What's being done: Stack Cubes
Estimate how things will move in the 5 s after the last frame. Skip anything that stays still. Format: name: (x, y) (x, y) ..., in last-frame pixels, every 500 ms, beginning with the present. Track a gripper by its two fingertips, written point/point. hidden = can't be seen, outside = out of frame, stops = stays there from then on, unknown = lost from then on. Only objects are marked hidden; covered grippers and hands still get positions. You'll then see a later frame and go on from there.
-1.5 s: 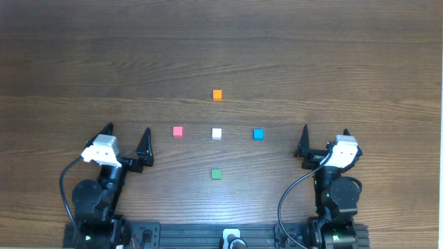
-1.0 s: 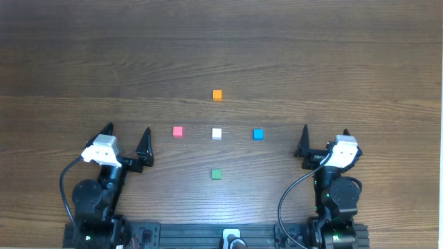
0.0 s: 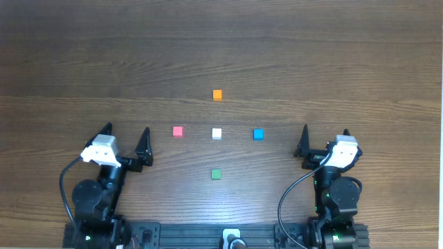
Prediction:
robot's left gripper: (113, 124)/(148, 127) (112, 125)/(147, 127) (115, 110)/(149, 110) (162, 109)/(192, 107) (164, 129)/(193, 126) (168, 128)/(199, 128) (168, 128)/(199, 129) (173, 130)/(194, 129) (175, 130)/(190, 129) (174, 131)/(187, 130) (178, 130)/(184, 130)

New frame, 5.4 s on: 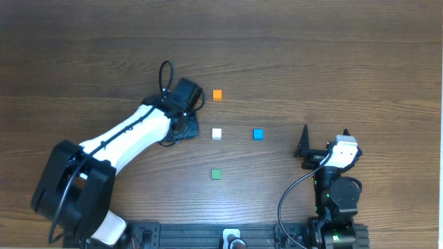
robot's left gripper: (184, 130)/(190, 129) (216, 120)/(223, 119) (215, 125)/(222, 124) (216, 127)/(222, 126) stops

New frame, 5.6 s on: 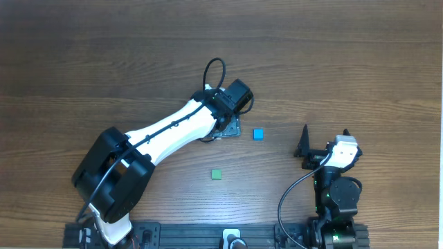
robot's left gripper: (209, 127)/(232, 125) (205, 88)/(230, 84) (210, 95)/(229, 93) (215, 95)/(224, 94) (216, 96)/(222, 96) (222, 108)/(229, 108) (222, 119)/(229, 119) (219, 126)/(225, 125) stops

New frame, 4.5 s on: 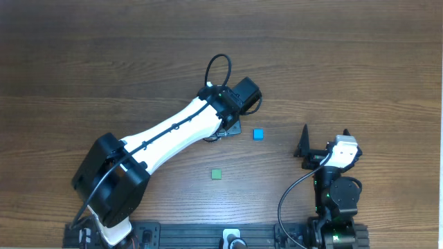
robot's left gripper: (217, 126)/(223, 125) (216, 128)/(223, 127) (217, 128)/(223, 127) (214, 130)/(224, 128) (209, 130)/(232, 126) (176, 73)/(207, 57) (117, 39)/(153, 23) (82, 92)/(121, 86) (98, 117)/(137, 119) (98, 123)/(137, 123) (100, 124)/(137, 125)

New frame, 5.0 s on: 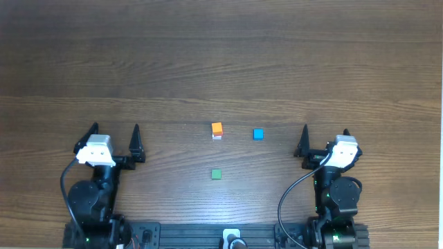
robot's right gripper: (307, 127)/(343, 131) (307, 127)/(343, 131) (307, 127)/(343, 131) (307, 127)/(343, 131) (286, 127)/(319, 125) (237, 141)/(264, 136) (210, 171)/(241, 164) (206, 180)/(237, 175) (204, 179)/(233, 178) (207, 178)/(229, 177) (207, 177)/(225, 176)

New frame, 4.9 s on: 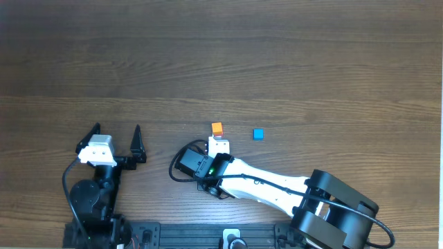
robot's right gripper: (206, 177)/(226, 176) (209, 176)/(221, 176) (212, 176)/(219, 176) (220, 174)/(225, 173) (224, 123)/(229, 123) (216, 125)/(221, 124) (214, 126)/(219, 125) stops

